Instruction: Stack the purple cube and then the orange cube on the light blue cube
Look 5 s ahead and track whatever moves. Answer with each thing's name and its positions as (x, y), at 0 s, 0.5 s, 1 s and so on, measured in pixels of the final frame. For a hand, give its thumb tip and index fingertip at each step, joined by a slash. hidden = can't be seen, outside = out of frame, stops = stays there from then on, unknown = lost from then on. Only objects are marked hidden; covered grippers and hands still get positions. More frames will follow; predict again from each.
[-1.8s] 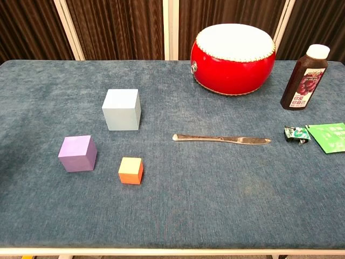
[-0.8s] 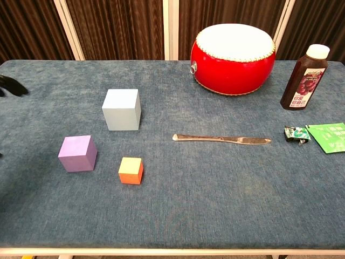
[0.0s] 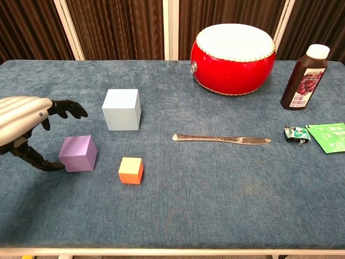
purple cube: (78, 154) (78, 154) (78, 152) (77, 147) (66, 103) (100, 80) (107, 83) (114, 85) (121, 87) stops
five-fingered robot hand: (65, 167)/(87, 116) (68, 168)/(89, 121) (71, 164)/(85, 130) (70, 158)/(81, 129) (59, 113)/(69, 83) (92, 87)/(106, 62) (99, 90)/(111, 65) (108, 92)/(119, 68) (114, 94)/(125, 70) (114, 95)/(125, 72) (112, 96)/(123, 72)

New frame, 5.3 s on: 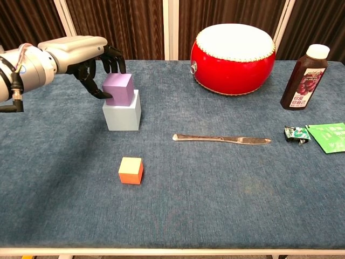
five-fingered robot hand: (112, 97)/(123, 73) (112, 98)/(130, 57) (96, 100)/(118, 57) (71, 116)/(97, 77) (80, 159)/(109, 121) (105, 168)/(133, 128) (113, 176)/(138, 138) (125, 182)/(149, 144) (128, 183)/(150, 146) (128, 183)/(147, 151) (128, 178)/(142, 151)

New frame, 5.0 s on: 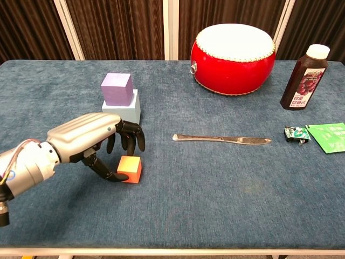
orange cube: (129, 169) (114, 153) (88, 107) (93, 66) (118, 66) (115, 64) (119, 67) (118, 66) (114, 68) (113, 70) (115, 72)
five-fingered robot hand: (128, 178)/(142, 151) (113, 161)/(126, 134) (87, 114)/(99, 87) (93, 72)/(104, 46) (117, 71)/(132, 48) (114, 69)/(128, 47) (118, 71)/(131, 51) (117, 70)/(130, 51) (112, 72)/(125, 52) (112, 73)/(125, 53) (112, 77)/(127, 56)

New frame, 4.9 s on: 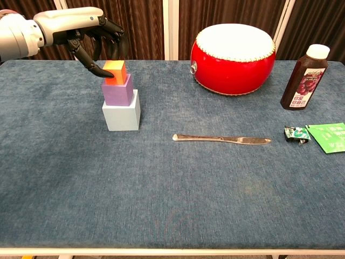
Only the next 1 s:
five-fingered robot hand: (114, 76)/(126, 56) (107, 83)/(130, 56) (91, 71)/(119, 32)

